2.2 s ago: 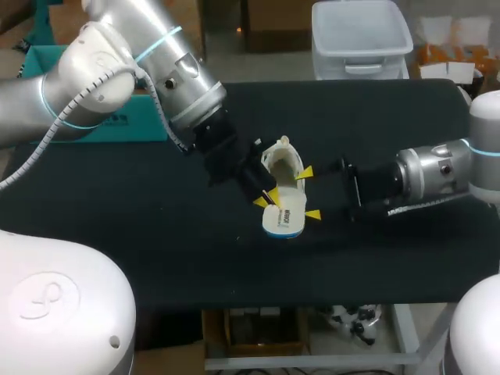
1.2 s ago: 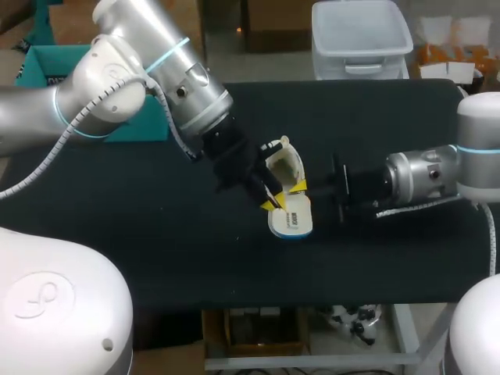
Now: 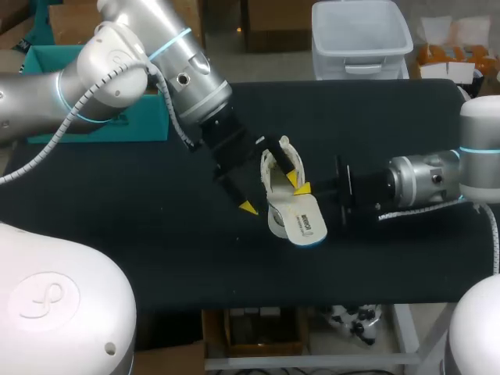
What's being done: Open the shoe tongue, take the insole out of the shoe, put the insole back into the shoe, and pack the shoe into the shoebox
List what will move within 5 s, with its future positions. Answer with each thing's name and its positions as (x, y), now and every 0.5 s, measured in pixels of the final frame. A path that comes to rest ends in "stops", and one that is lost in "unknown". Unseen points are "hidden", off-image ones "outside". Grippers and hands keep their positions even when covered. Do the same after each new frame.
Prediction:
white insole with blue underside: (294, 205) (296, 202) (296, 200) (294, 200) (294, 198) (293, 198) (293, 198) (294, 198) (295, 197) (291, 196) (289, 195)
robot's left gripper: (274, 193) (255, 164) (242, 145) (234, 138) (232, 125) (237, 120) (237, 119) (237, 119) (232, 133) (240, 154) (250, 170)

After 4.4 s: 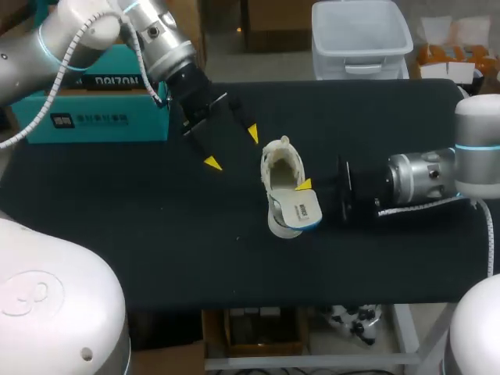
robot's left gripper: (237, 149) (248, 167) (256, 174) (262, 188) (272, 189) (278, 189) stops

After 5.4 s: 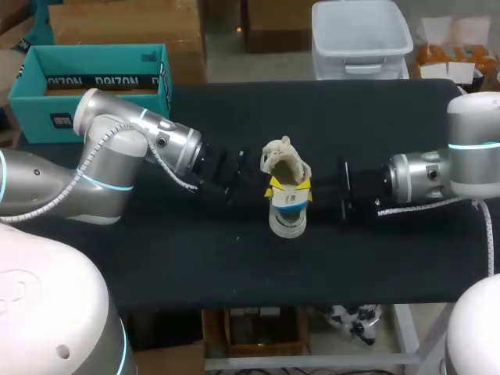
robot's right gripper: (300, 194) (299, 195) (299, 200) (304, 201) (304, 199) (299, 193) (298, 196) (308, 202) (305, 199) (303, 196) (301, 194)

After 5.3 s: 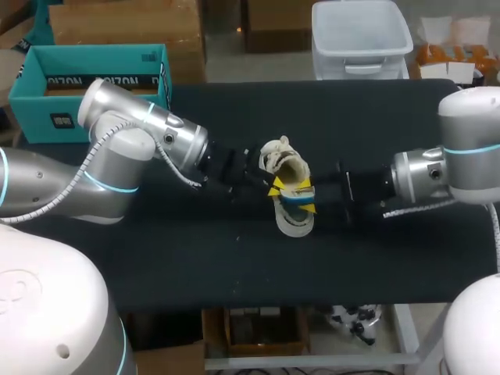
robot's left gripper: (280, 187) (280, 190) (282, 191) (280, 188) (283, 189) (283, 190) (284, 189) (283, 190) (283, 191) (273, 187) (254, 182)

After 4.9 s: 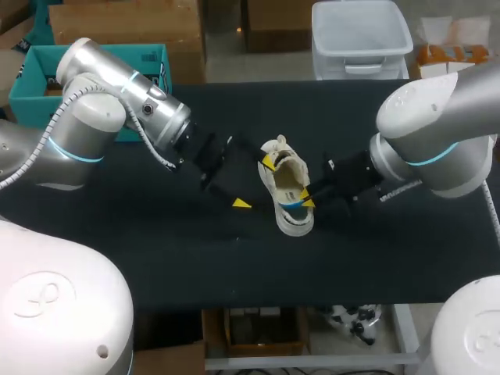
robot's left gripper: (259, 183) (248, 182) (237, 179) (214, 164) (220, 157) (220, 159) (218, 163) (215, 167) (218, 166) (225, 167) (243, 176)
robot's right gripper: (306, 202) (312, 208) (310, 202) (300, 198) (297, 206) (298, 213) (300, 210) (315, 200) (328, 187) (338, 180) (358, 178)

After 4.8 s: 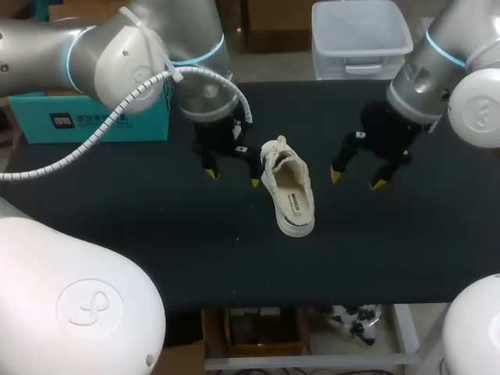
white canvas shoe: (287, 186) (287, 186) (287, 186) (286, 185) (281, 183) (275, 181) (266, 172) (238, 136) (207, 100) (164, 74) (122, 53)
white insole with blue underside: (290, 191) (290, 191) (290, 191) (289, 191) (282, 189) (276, 186) (266, 179) (236, 141) (201, 104) (158, 78) (117, 57)
robot's left gripper: (235, 173) (253, 177) (261, 180) (267, 179) (271, 174) (273, 177) (258, 155) (229, 116) (192, 72) (155, 43) (106, 20)
robot's right gripper: (357, 179) (357, 176) (379, 177) (380, 174) (392, 170) (402, 174) stops

